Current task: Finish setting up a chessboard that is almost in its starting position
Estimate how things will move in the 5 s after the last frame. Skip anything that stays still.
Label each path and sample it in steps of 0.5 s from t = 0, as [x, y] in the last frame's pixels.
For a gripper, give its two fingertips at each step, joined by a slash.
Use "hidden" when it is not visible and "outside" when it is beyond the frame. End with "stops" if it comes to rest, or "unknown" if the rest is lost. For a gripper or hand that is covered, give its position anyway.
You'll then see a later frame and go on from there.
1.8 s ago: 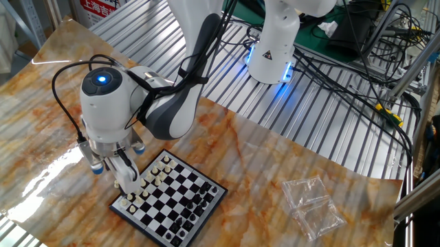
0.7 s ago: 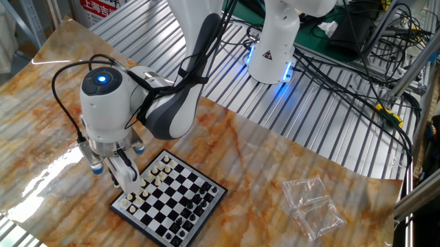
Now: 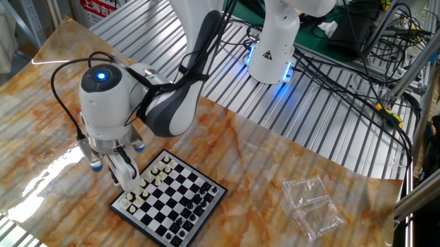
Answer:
white chess pawn: [116, 183] [119, 180] [122, 177] [128, 175] [134, 174] hidden hidden hidden hidden [149, 187] [149, 187]
gripper: [118, 180]/[118, 180] [118, 177]/[119, 178] [123, 175]/[123, 175] [130, 172]/[131, 172] [135, 170]/[136, 171] [145, 173]/[145, 173] [148, 177]/[148, 177] [149, 179]/[149, 180] [149, 183]/[150, 183] stops

